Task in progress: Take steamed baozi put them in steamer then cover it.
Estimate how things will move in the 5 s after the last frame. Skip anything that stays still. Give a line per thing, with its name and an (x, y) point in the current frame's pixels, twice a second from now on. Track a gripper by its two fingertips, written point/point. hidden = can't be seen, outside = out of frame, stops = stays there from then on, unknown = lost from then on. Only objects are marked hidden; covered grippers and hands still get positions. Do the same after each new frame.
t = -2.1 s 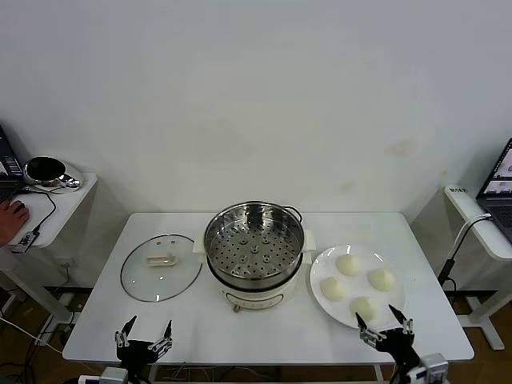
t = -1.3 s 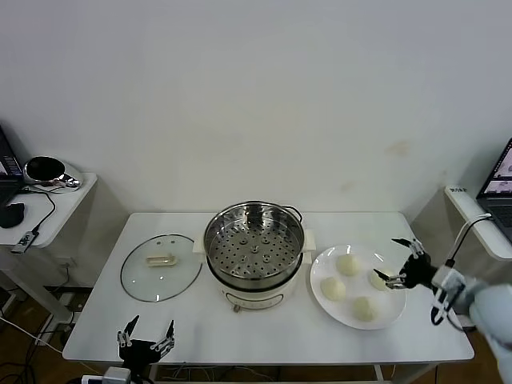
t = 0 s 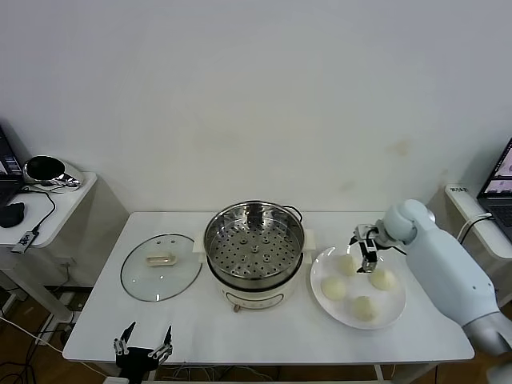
white baozi: (348, 265) (348, 265) (348, 265) (347, 264) (347, 253) (330, 216) (287, 182) (267, 190) (263, 207) (259, 217) (253, 221)
robot's left gripper: (132, 306)/(168, 311) (133, 308)/(169, 312) (134, 309)/(170, 313) (135, 309)/(171, 313) (139, 305)/(174, 310) (139, 296)/(174, 301) (134, 292)/(170, 295) (135, 294)/(171, 297) stops
robot's right gripper: (350, 232)/(356, 259) (347, 237)/(353, 263) (345, 239)/(351, 264) (348, 242)/(351, 261) (350, 232)/(353, 250) (327, 188)/(331, 206) (277, 159)/(286, 177) (254, 171)/(272, 183) (252, 195)/(272, 202) (246, 205)/(266, 210) (241, 207)/(260, 212)

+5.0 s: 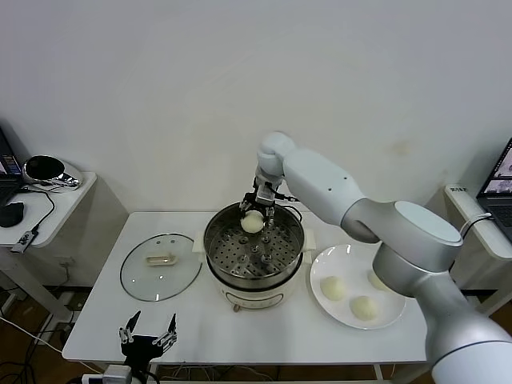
white baozi: (334, 289) (334, 289) (334, 289) (334, 289) (334, 289) (334, 289) (334, 289) (334, 289) (334, 289) (334, 288) (339, 274)
robot's left gripper: (137, 295)/(173, 298) (138, 296)/(173, 299) (141, 295)/(176, 299) (141, 290)/(176, 294) (145, 294)/(180, 299) (148, 299)/(182, 304) (147, 300)/(182, 305) (148, 302)/(182, 307) (148, 302)/(182, 307) (148, 303)/(182, 308) (152, 296)/(186, 302)
robot's right gripper: (241, 207)/(260, 212) (239, 209)/(262, 215) (238, 194)/(264, 206) (267, 164)/(284, 191) (334, 196)/(341, 226) (346, 239)/(352, 268) (339, 259)/(343, 287) (335, 265)/(339, 293) (333, 265)/(337, 293) (333, 268)/(335, 290) (341, 257)/(344, 280)

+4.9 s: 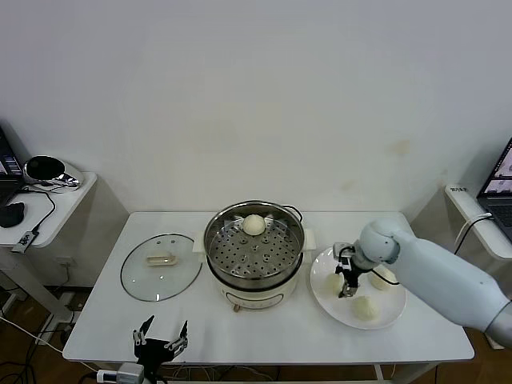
white baozi: (336, 284) (347, 245) (306, 225) (260, 224) (236, 240) (231, 247) stops
robot's left gripper: (151, 299)/(185, 305) (154, 290)/(188, 296) (143, 283)/(178, 288) (135, 276)/(172, 279) (137, 274)/(174, 278) (138, 275)/(175, 278) (139, 275)/(176, 279) (143, 276)/(179, 280) (148, 282)/(184, 286) (152, 285)/(187, 290) (153, 288)/(188, 292)
robot's right gripper: (337, 263)/(340, 285) (350, 222)/(353, 245) (309, 196)/(312, 220) (254, 205)/(257, 227) (237, 223)/(238, 245) (230, 227)/(231, 249) (230, 222)/(231, 248) (272, 194)/(277, 222) (343, 220)/(351, 249) (360, 267)/(371, 297) (357, 279)/(368, 308)

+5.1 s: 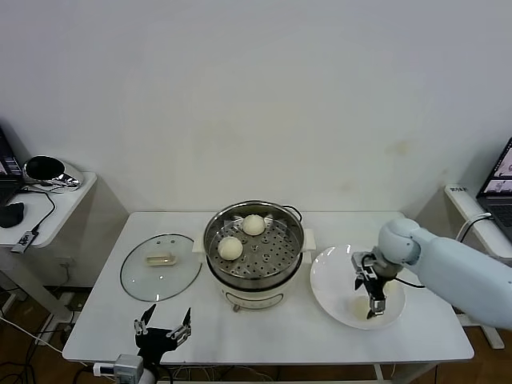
white baozi: (364, 308) (364, 308) (364, 308) (365, 308) (367, 308) (370, 297) (346, 251) (294, 210) (267, 232) (261, 251) (253, 265)
robot's left gripper: (153, 288)/(188, 292) (153, 289)/(188, 293) (154, 289)/(189, 294) (154, 290)/(189, 294) (157, 289)/(191, 293) (158, 286)/(192, 291) (153, 282)/(188, 287) (145, 279)/(182, 282) stops
robot's right gripper: (356, 279)/(367, 308) (358, 281)/(367, 310) (363, 283)/(372, 312) (364, 286)/(371, 310) (368, 287)/(374, 308) (370, 276)/(375, 296) (348, 214)/(353, 234) (285, 191)/(299, 207) (256, 219)/(278, 226) (248, 243)/(270, 243) (240, 258)/(262, 256)

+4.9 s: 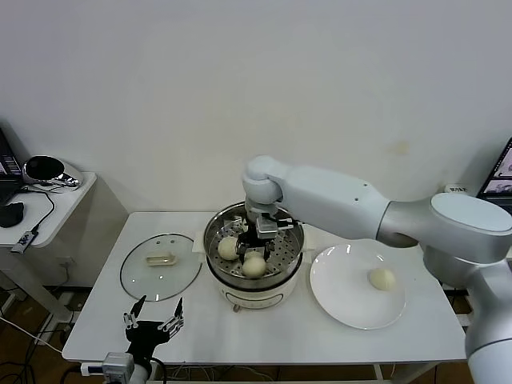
white baozi: (382, 279) (382, 279) (382, 279) (382, 279) (382, 279) (382, 279) (382, 279) (382, 279) (383, 279) (383, 276) (377, 267)
robot's left gripper: (143, 279)/(179, 282) (144, 280)/(180, 283) (147, 279)/(183, 283) (150, 285)/(185, 290) (150, 291)/(185, 295) stops
robot's right gripper: (241, 256)/(262, 254) (235, 256)/(263, 254) (249, 203)/(278, 218) (331, 183)/(343, 210) (378, 223)/(386, 251) (381, 246)/(388, 273) (378, 250)/(384, 277) (377, 251)/(383, 278) (381, 252)/(387, 279) (381, 257)/(386, 276) (378, 250)/(382, 269)

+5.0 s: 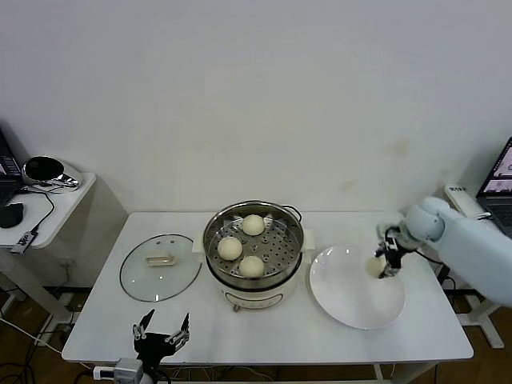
white baozi: (377, 266) (331, 232) (291, 227) (279, 238) (279, 244) stops
robot's left gripper: (152, 294)/(186, 298) (146, 281)/(182, 285) (140, 273)/(178, 277) (141, 270)/(179, 274) (142, 272)/(179, 275) (139, 271)/(176, 272) (146, 262)/(182, 262) (138, 257)/(175, 258) (121, 247)/(155, 259) (148, 240)/(161, 260) (149, 229)/(156, 248)
robot's right gripper: (377, 248)/(380, 267) (329, 204)/(332, 224) (289, 210)/(293, 229) (277, 219)/(280, 238) (278, 221)/(281, 244) (281, 202)/(281, 229) (314, 164)/(300, 189) (378, 185)/(350, 194) (407, 246)/(378, 245) (415, 272)/(384, 270) (410, 282)/(378, 280)

